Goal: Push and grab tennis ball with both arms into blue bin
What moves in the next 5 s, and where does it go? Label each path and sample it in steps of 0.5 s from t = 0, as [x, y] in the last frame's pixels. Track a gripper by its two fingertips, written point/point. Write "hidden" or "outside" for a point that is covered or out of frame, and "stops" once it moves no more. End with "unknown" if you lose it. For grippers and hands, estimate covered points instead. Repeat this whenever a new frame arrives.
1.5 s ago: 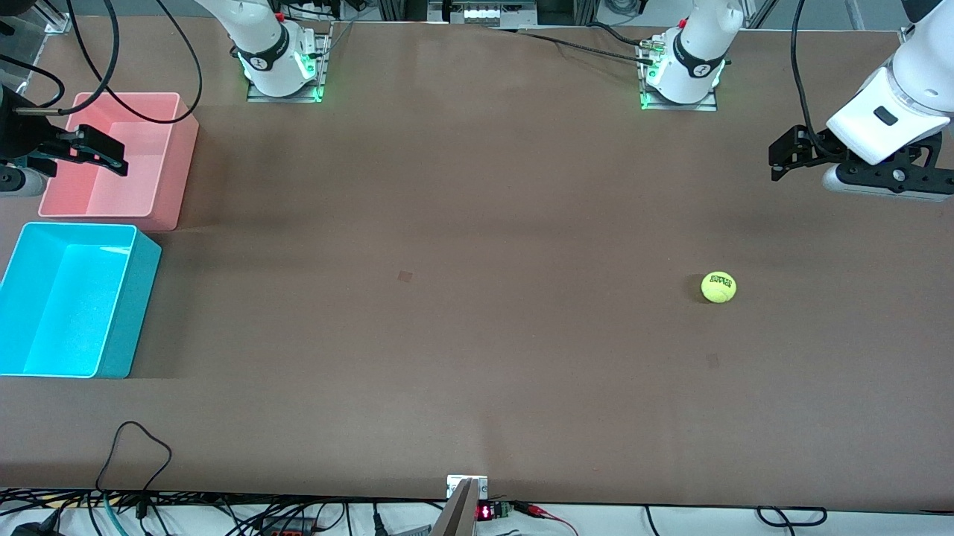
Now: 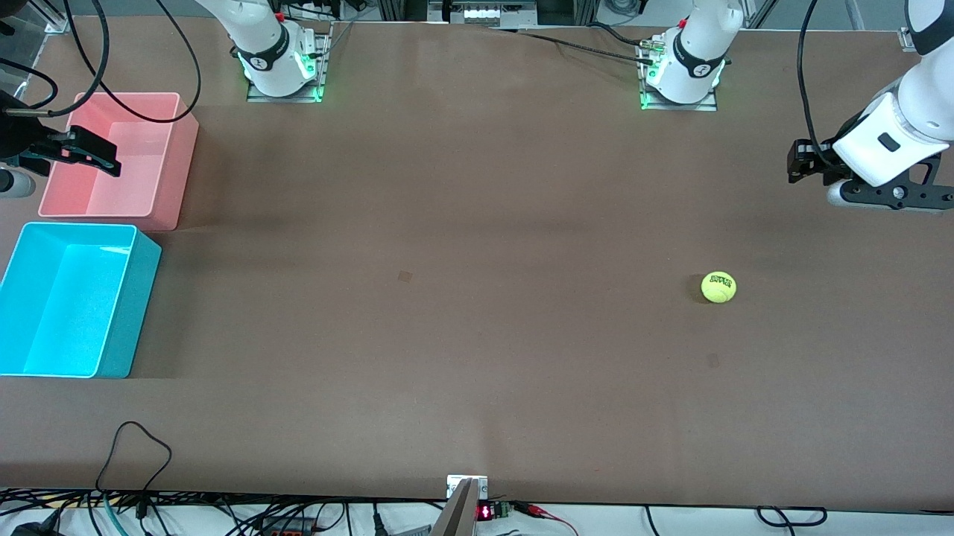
yellow tennis ball: [718, 287] [718, 287] [718, 287] [718, 287] [718, 287] [718, 287] [718, 287] [718, 287] [718, 287] [707, 288] [626, 289]
robot's left gripper: [791, 177]/[825, 179] [806, 177]/[807, 177] [815, 181]/[816, 181] [825, 213]/[826, 213] [825, 262]/[825, 262] [823, 274]/[823, 275] [802, 295]/[802, 295] [789, 284]/[789, 284] [781, 281]/[781, 281] [757, 284]/[757, 285] [647, 285]/[648, 285]

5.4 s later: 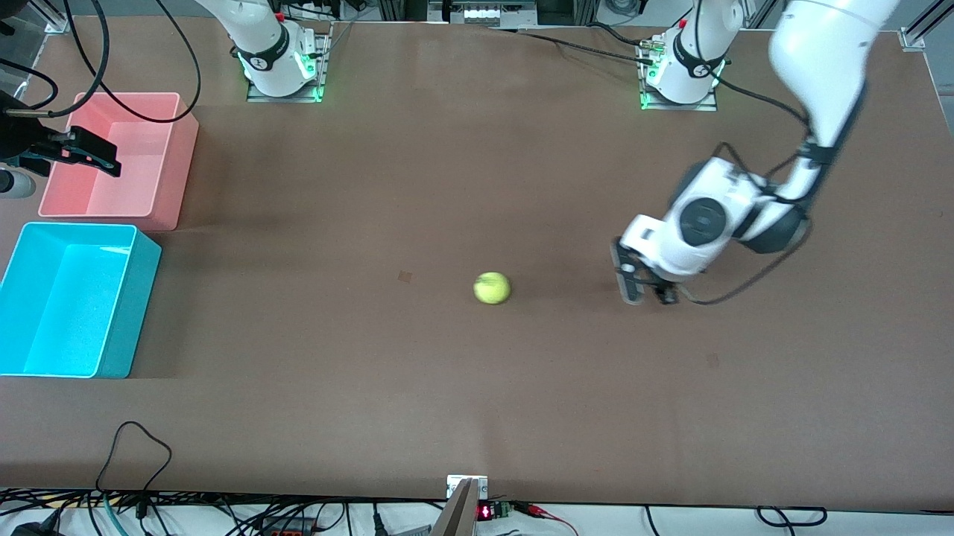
yellow tennis ball: [492, 287] [360, 284] [243, 281] [167, 280] [185, 271] stops
robot's left gripper: [651, 281]/[651, 282] [741, 288]/[741, 288] [781, 264]/[782, 265] [800, 233]/[828, 259] [809, 205]/[863, 238] [834, 192]/[895, 220] [800, 202]/[863, 210] [810, 201]/[874, 206] [810, 183]/[873, 186] [801, 179]/[864, 184] [800, 179]/[863, 184]
robot's right gripper: [52, 170]/[117, 170] [52, 170]/[117, 170] [56, 171]/[121, 170] [57, 172]/[122, 171] [61, 177]/[125, 175] [127, 210]/[183, 204] [163, 239]/[210, 220] [160, 261]/[197, 232] [160, 272]/[185, 237] [172, 284]/[193, 249] [175, 289]/[195, 254]

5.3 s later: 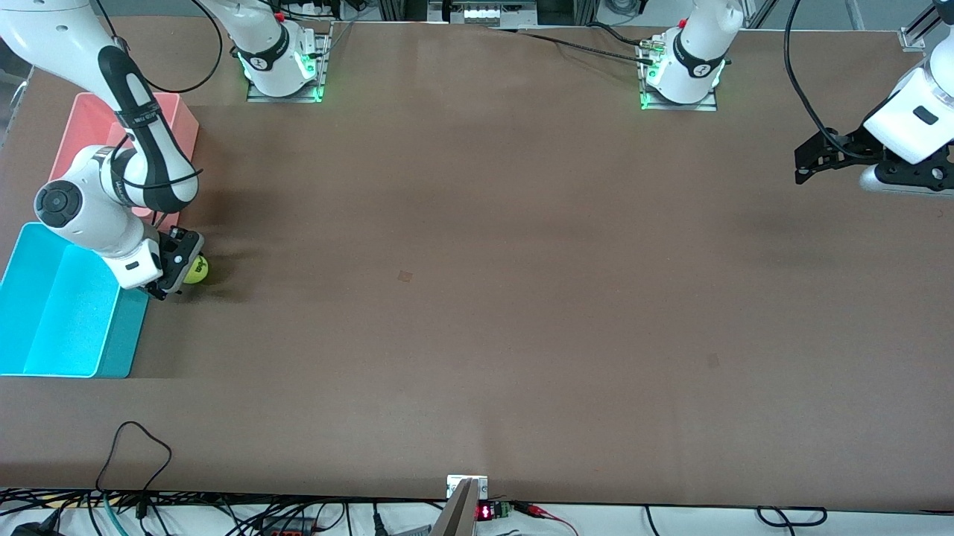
yellow tennis ball: [191, 268] [189, 270] [188, 271] [187, 272] [181, 276] [155, 284] [100, 268] [79, 254] [87, 254] stops
robot's right gripper: [177, 291]/[196, 256] [178, 291]/[197, 257] [180, 291]/[198, 256] [181, 289]/[197, 259] [180, 289]/[194, 265] [145, 295]/[172, 277] [81, 275]/[114, 266] [69, 256]/[101, 253] [81, 256]/[110, 254] [72, 256]/[110, 255] [33, 283]/[83, 279]

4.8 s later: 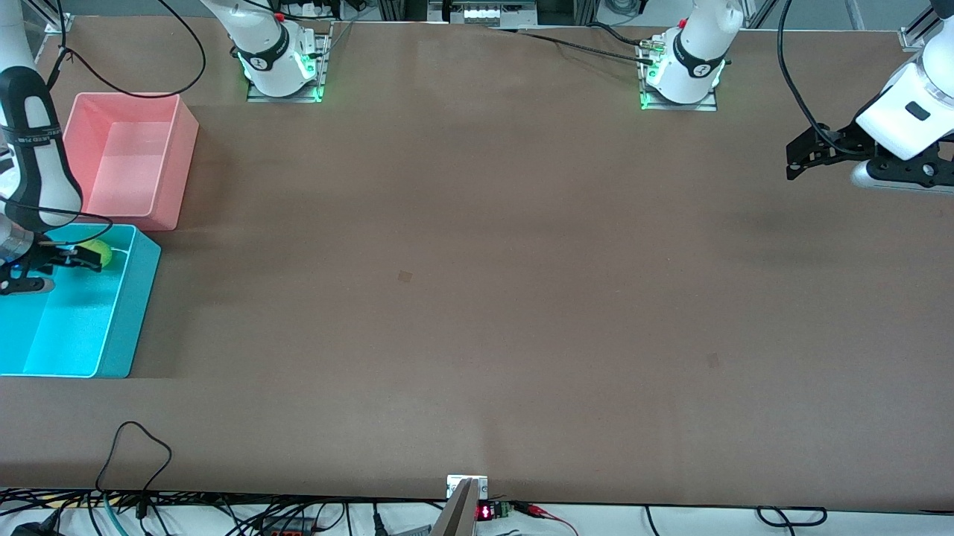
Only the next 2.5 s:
robot's right gripper: [52, 271]/[97, 268] [13, 279]/[68, 272] [27, 222]/[91, 212] [58, 187]/[123, 182] [50, 201]/[115, 197] [50, 201]/[114, 198]

